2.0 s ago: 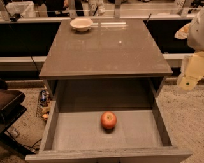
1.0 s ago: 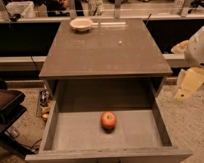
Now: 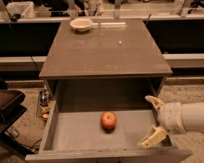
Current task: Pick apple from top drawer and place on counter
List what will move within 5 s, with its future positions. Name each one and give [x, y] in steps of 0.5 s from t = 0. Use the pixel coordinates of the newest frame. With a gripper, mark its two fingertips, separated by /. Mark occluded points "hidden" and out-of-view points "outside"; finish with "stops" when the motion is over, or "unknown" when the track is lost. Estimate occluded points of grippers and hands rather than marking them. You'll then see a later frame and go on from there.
red apple: [109, 120] [109, 120] [109, 120] [109, 120] [109, 120] [109, 120] [108, 120] [108, 121] [107, 121] [112, 108] [124, 85]
robot gripper: [138, 145]/[145, 97] [137, 145]/[144, 96] [128, 142]/[134, 96] [116, 139]/[121, 98] [110, 139]/[115, 101] [106, 139]/[111, 105] [103, 131]/[106, 111] [102, 131]/[106, 112] [102, 131]/[106, 112] [106, 119]/[111, 100] [117, 97]/[124, 77]

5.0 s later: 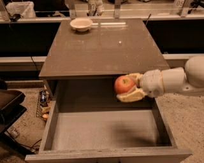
red apple: [124, 85] [132, 62] [132, 39] [132, 38] [133, 33] [139, 28] [145, 29] [141, 34] [135, 34] [131, 33] [130, 34]
robot gripper: [117, 97]/[124, 77] [123, 72]/[132, 55] [123, 49]/[133, 33] [122, 46]/[133, 32] [123, 40]/[133, 28] [130, 33]/[140, 25] [135, 32]/[145, 25] [131, 37]/[140, 31] [126, 38]/[134, 31] [123, 37]/[131, 30] [120, 39]/[130, 29]

